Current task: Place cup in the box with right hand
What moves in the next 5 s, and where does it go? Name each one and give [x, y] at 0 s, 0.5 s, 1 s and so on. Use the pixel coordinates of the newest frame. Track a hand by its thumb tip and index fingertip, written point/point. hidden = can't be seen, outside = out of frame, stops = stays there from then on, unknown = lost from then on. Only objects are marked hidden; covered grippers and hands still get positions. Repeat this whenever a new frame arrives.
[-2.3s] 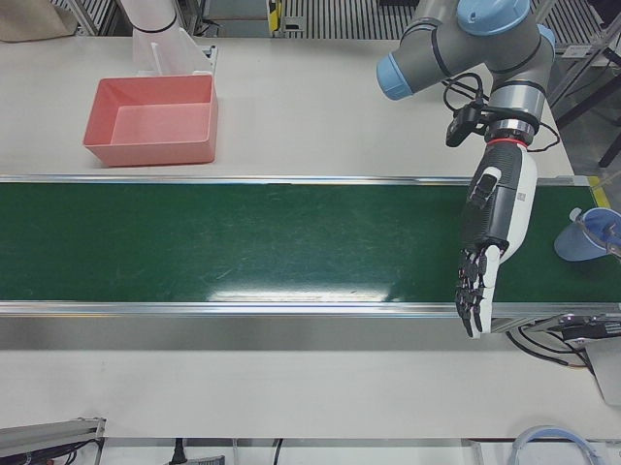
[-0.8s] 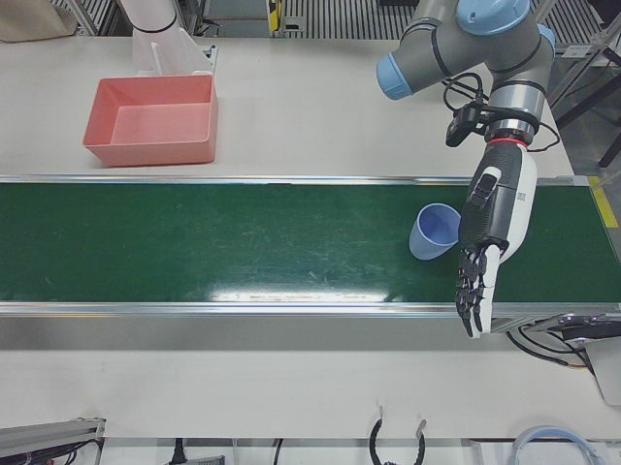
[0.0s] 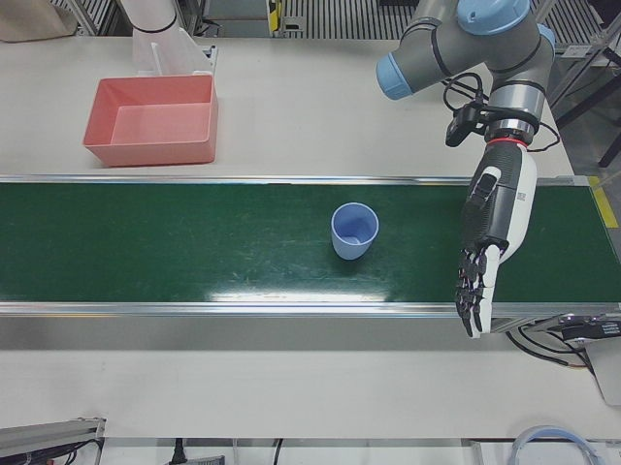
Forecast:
blue plastic cup: [354, 230] [305, 229] [255, 229] [206, 229] [154, 229] [107, 229] [60, 229] hidden hidden hidden hidden

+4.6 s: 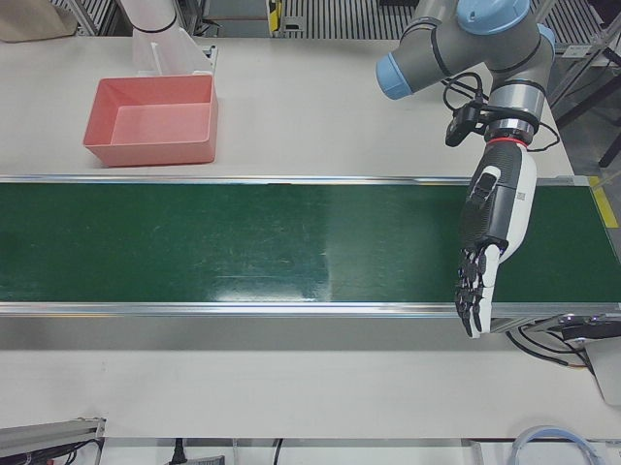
blue plastic cup: hidden hidden hidden hidden hidden hidden hidden [65, 60] [80, 75] [109, 104] [137, 127]
left robot hand: outside outside outside outside outside outside outside [66, 53]/[98, 83] [77, 53]/[103, 85] [98, 52]/[113, 88] [116, 51]/[121, 91]

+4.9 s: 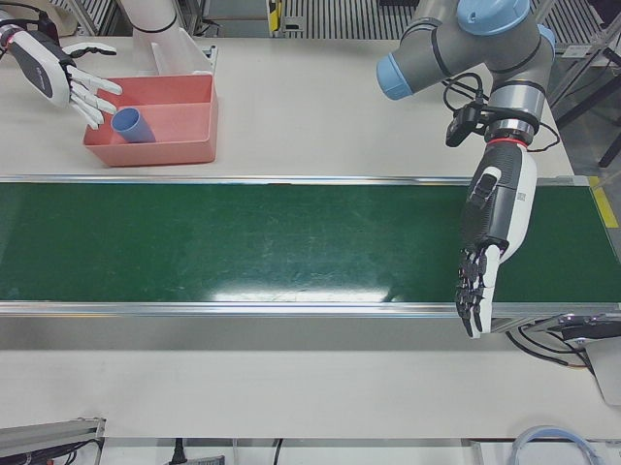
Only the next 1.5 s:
blue plastic cup: [134, 128] [152, 121] [170, 114] [188, 107]

